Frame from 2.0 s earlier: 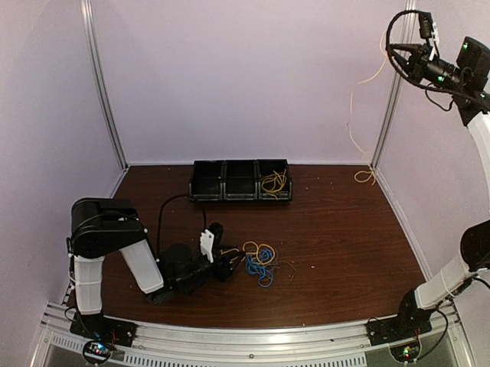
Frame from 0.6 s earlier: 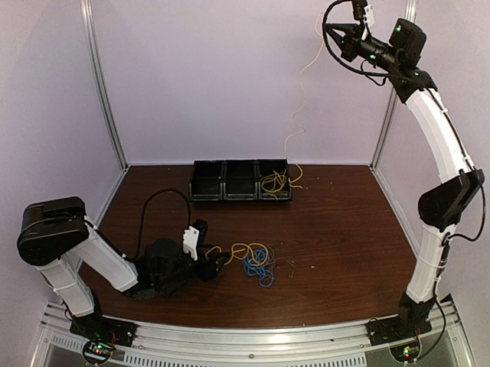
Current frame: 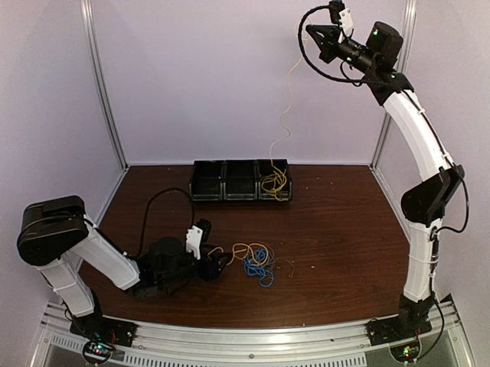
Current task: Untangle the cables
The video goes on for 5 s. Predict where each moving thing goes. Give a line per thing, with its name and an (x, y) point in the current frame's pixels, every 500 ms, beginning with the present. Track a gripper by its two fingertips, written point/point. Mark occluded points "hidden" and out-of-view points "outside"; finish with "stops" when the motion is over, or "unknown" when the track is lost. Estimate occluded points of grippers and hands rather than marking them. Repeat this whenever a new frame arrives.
black three-compartment bin: (240, 180) (240, 180) (240, 180) (240, 180) (240, 180) (240, 180) (240, 180) (241, 180) (245, 181) (250, 184) (250, 184)
yellow cable: (284, 126) (277, 143) (272, 160) (272, 169) (277, 170) (273, 175) (267, 177) (267, 178) (269, 182) (274, 186) (276, 188)
yellow cable: (273, 183) (273, 183) (273, 183) (273, 183) (273, 183) (273, 183) (273, 186) (273, 187) (275, 188) (280, 191) (282, 193)
robot's right gripper: (306, 29)/(306, 29) (308, 27)/(308, 27) (283, 106)/(283, 106) (286, 135)/(286, 135) (304, 139)/(304, 139) (288, 155)/(288, 155) (274, 173)/(274, 173) (275, 178)/(275, 178) (278, 187)/(278, 187) (282, 194)/(286, 190) (284, 189)/(291, 181)

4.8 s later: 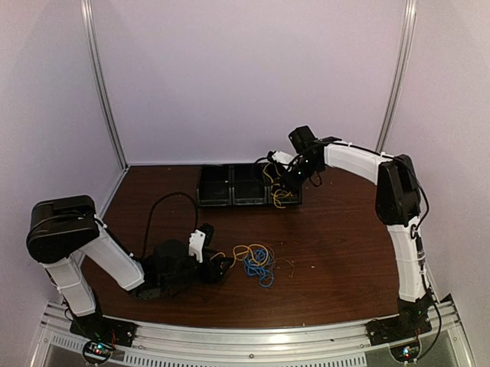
robot's right gripper: (282, 189)/(289, 181) (281, 190)/(288, 181) (276, 205)/(283, 195) (279, 192)/(279, 192) (282, 174)/(282, 174) (281, 181)/(281, 181) (280, 184)/(286, 176) (280, 191)/(287, 182) (278, 198)/(285, 189) (279, 187)/(279, 187) (274, 186)/(274, 186)

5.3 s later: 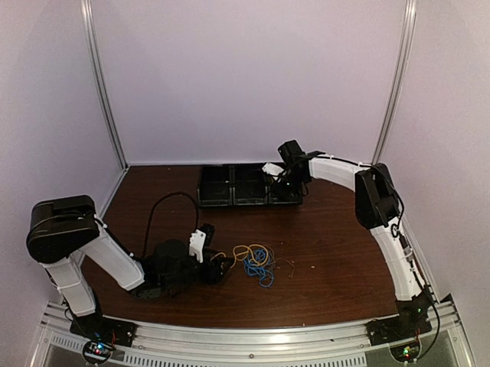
yellow cable: (280, 187) (284, 196) (286, 196) (286, 196) hidden hidden (287, 196) (287, 196) (286, 195) (286, 194) hidden
yellow cable: (245, 254) (245, 254) (244, 254) (242, 255) (238, 257) (237, 257) (235, 253) (232, 228) (243, 240) (244, 244) (224, 236)
blue cable: (259, 265) (259, 265) (259, 265) (258, 266) (257, 267) (256, 266) (255, 267) (242, 257) (246, 269) (247, 271) (241, 273)
thin grey cable: (273, 262) (273, 262) (273, 262) (273, 262) (272, 262) (271, 261) (268, 260) (252, 242) (254, 255) (255, 258) (242, 262)
robot's left gripper: (221, 254)/(234, 260) (221, 253)/(234, 260) (218, 248)/(232, 256) (212, 246)/(226, 254) (209, 249)/(223, 256) (209, 248)/(222, 255) (207, 246)/(221, 254) (210, 231)/(224, 242) (219, 227)/(231, 240) (228, 239)/(233, 244) (215, 211)/(215, 211)
robot's right gripper: (276, 193)/(276, 193) (282, 206)/(288, 200) (280, 213)/(285, 204) (253, 254)/(255, 243) (247, 261)/(248, 253) (239, 254)/(241, 249) (240, 246)/(240, 246) (237, 202)/(237, 202) (243, 229)/(243, 229) (242, 231)/(242, 231) (246, 245)/(247, 238)

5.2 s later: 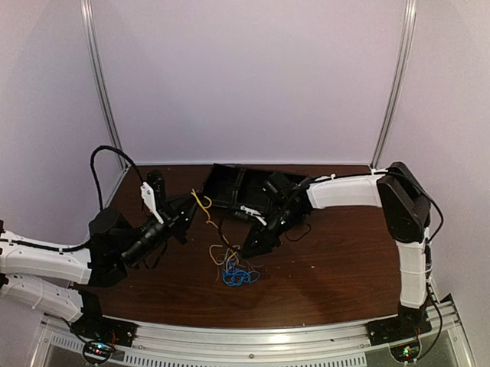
yellow cable: (216, 232) (197, 207) (195, 188) (215, 186) (206, 172) (181, 152) (157, 131) (154, 133) (160, 130) (156, 128) (155, 128)
blue cable: (238, 274) (217, 265) (193, 259) (223, 258) (231, 256) (224, 258) (217, 261) (211, 269) (210, 270) (210, 265) (211, 265)
thin grey cable: (237, 263) (212, 251) (188, 241) (210, 243) (220, 246) (223, 253) (227, 260) (232, 263) (233, 265) stops
robot's left gripper: (202, 194)/(202, 194) (196, 143)/(196, 143) (205, 109)/(205, 109) (217, 120)/(217, 120) (205, 86)/(206, 86) (126, 5)/(126, 5) outside outside outside outside outside
robot's right gripper: (244, 256)/(244, 251) (244, 263)/(245, 260) (255, 233)/(254, 222) (227, 215)/(226, 204) (224, 241)/(224, 240) (239, 237)/(240, 236) (245, 240)/(247, 238) (228, 215)/(224, 199) (207, 261)/(204, 253) (216, 279)/(215, 274) (232, 265)/(230, 256)

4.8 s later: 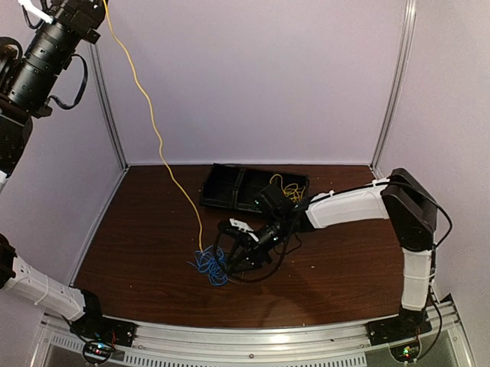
yellow cable: (156, 128) (154, 128) (152, 128) (141, 135) (169, 150) (194, 178) (196, 201) (211, 188) (227, 189) (238, 192) (265, 174)
blue cable: (211, 265) (211, 266) (210, 267) (231, 262) (240, 260) stops
thin grey cable: (232, 267) (231, 266) (230, 266) (235, 260) stops
robot's left gripper: outside outside outside outside (147, 35)/(147, 35) (177, 88)/(177, 88) (185, 106)/(186, 106) (186, 111)/(186, 111) (167, 123)/(167, 123) (160, 179)/(174, 185) (147, 200)/(172, 208)
robot's right gripper: (231, 272)/(228, 263) (223, 259)/(221, 249) (214, 253)/(214, 253) (258, 252)/(258, 252) (262, 227)/(261, 217) (250, 183)/(251, 170) (222, 194)/(222, 181) (203, 202)/(201, 198) (228, 194)/(228, 194) (245, 183)/(245, 183) (255, 144)/(255, 144)

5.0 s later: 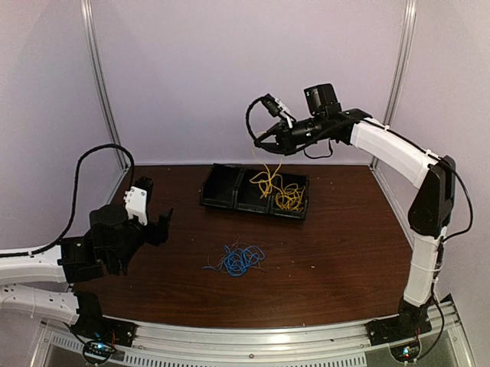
yellow cable: (267, 172) (272, 169) (284, 175) (288, 181) (289, 191) (289, 199) (289, 202) stops
robot's left gripper: (148, 202)/(172, 210) (156, 209)/(179, 217) (158, 211)/(181, 219) (159, 212)/(182, 220) (161, 213)/(183, 221) (165, 216)/(187, 225) stops
robot's right gripper: (256, 144)/(256, 144) (265, 137)/(265, 137) (279, 141)/(279, 141) (285, 149)/(285, 149) (288, 176)/(288, 176) (286, 193)/(286, 193) (285, 203)/(285, 203) (289, 198)/(294, 191) (288, 191)/(294, 183) (286, 200)/(287, 198) (294, 195)/(294, 195)

